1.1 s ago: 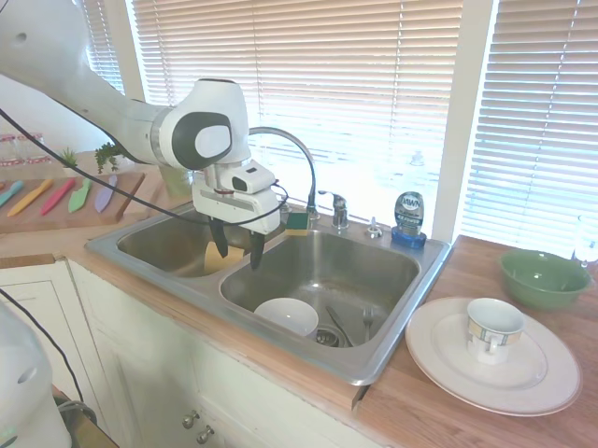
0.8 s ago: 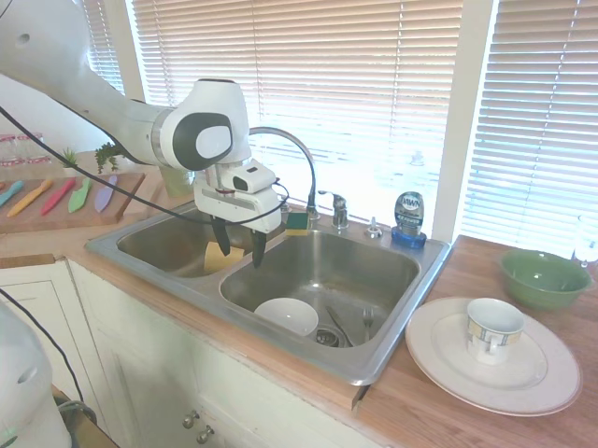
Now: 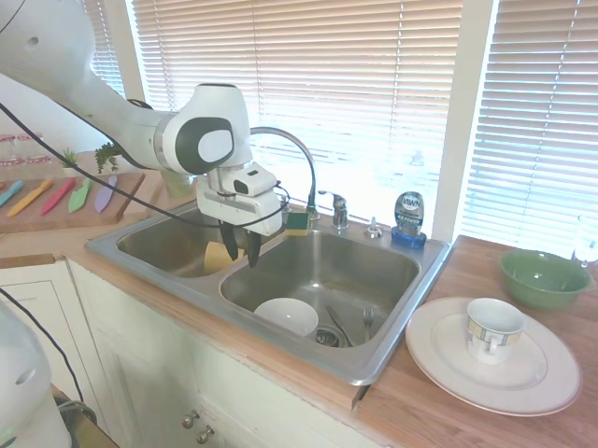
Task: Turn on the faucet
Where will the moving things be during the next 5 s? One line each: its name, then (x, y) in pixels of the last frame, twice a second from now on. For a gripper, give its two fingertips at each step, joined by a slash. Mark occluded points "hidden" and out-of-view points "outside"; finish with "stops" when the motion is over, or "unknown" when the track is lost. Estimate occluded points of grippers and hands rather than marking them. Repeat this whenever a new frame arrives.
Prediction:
gripper: (256, 267)/(237, 258) (260, 261)/(255, 259) (293, 241)/(293, 241) (312, 216)/(312, 216) (320, 201)/(320, 201) (321, 199)/(321, 199) (304, 220)/(304, 220) (292, 223)/(292, 223) (301, 217)/(301, 217) (318, 209)/(318, 209) (330, 195)/(330, 195)

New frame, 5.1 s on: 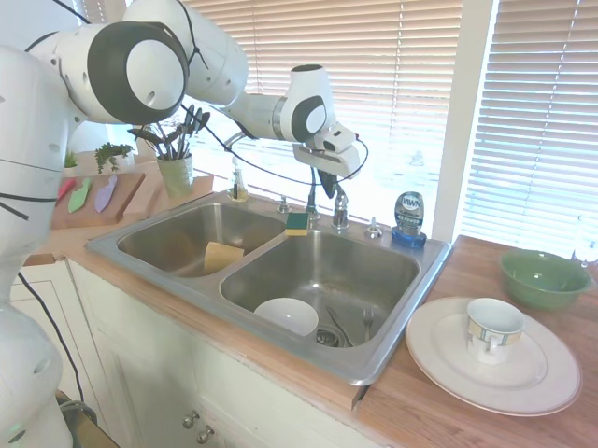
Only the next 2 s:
gripper: (331, 194)/(331, 194) (335, 186)/(335, 186) (324, 211)/(324, 211) (302, 223)/(302, 223) (268, 244)/(268, 244)

